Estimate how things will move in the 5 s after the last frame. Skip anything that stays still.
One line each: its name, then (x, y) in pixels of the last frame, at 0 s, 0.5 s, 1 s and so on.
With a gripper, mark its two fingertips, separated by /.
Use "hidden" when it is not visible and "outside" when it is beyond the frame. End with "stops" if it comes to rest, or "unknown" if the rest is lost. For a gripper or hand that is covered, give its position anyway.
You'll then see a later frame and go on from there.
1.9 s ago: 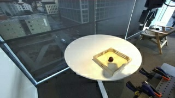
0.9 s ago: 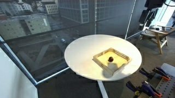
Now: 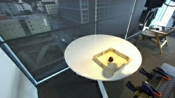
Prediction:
gripper: (147, 27)/(140, 30) (143, 27)/(136, 29) (138, 27)/(132, 29) (132, 27)/(127, 29) (126, 28)/(121, 30) (121, 29)/(116, 31) (117, 31)/(113, 34) (114, 34)/(111, 38) (113, 37)/(109, 41) (112, 39)/(108, 43) (111, 39)/(108, 43)

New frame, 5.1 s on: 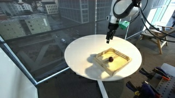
gripper: (111, 39)/(108, 43) (112, 40)/(108, 43) (113, 40)/(109, 44) (112, 42)/(109, 46) (112, 45)/(108, 49) (111, 47)/(107, 51) (111, 48)/(107, 52) (112, 49)/(107, 52) (114, 50)/(109, 53) (115, 52)/(110, 55) (115, 53)/(110, 56)

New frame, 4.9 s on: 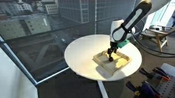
gripper: (115, 53)/(110, 56) (115, 53)/(110, 56) (115, 53)/(110, 56) (114, 53)/(109, 56) (114, 55)/(109, 58) (114, 56)/(109, 59) (114, 56)/(109, 60) (113, 58)/(110, 60) (113, 58)/(110, 60) (113, 57)/(110, 59) (113, 55)/(110, 57)

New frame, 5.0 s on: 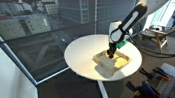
dark red round fruit: (111, 56) (112, 53) (113, 51) (114, 49) (117, 47) (121, 46) (124, 45) (125, 45) stops
gripper: (113, 55)/(110, 57) (113, 52)/(110, 54) (115, 50)/(111, 52) (116, 47)/(113, 49) (120, 46)/(116, 48) (123, 45)/(119, 47) (126, 45)/(122, 46) (129, 45)/(125, 46) stops

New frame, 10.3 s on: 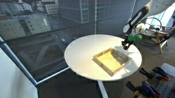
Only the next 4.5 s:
gripper: (128, 48)/(124, 48) (128, 48)/(124, 49) (128, 49)/(124, 49) (128, 49)/(124, 49) (129, 48)/(123, 49) (129, 47)/(123, 48) (130, 45)/(123, 46) (130, 43)/(124, 44) (132, 42)/(125, 43) (133, 40)/(127, 41)

